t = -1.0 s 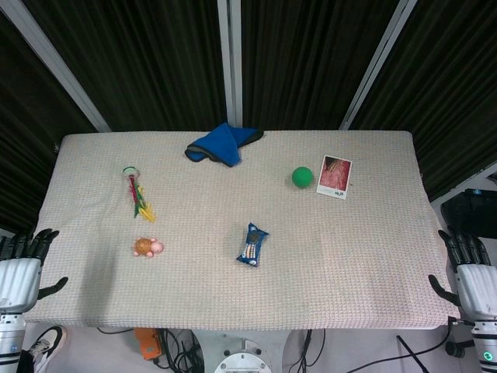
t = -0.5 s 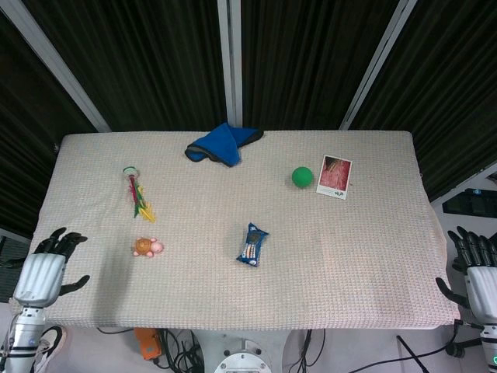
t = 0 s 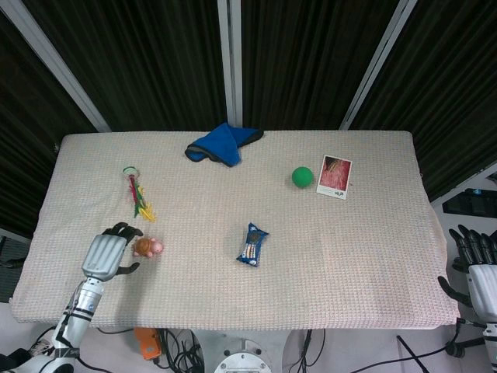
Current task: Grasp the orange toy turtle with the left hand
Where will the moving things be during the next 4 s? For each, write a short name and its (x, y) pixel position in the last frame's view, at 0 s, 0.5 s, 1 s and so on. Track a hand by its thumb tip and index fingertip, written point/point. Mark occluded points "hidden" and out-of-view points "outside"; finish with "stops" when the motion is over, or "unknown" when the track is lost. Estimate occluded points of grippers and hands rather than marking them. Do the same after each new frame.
left robot hand: (138, 264)/(142, 235) (143, 259)/(147, 232) (143, 255)/(144, 240) stops

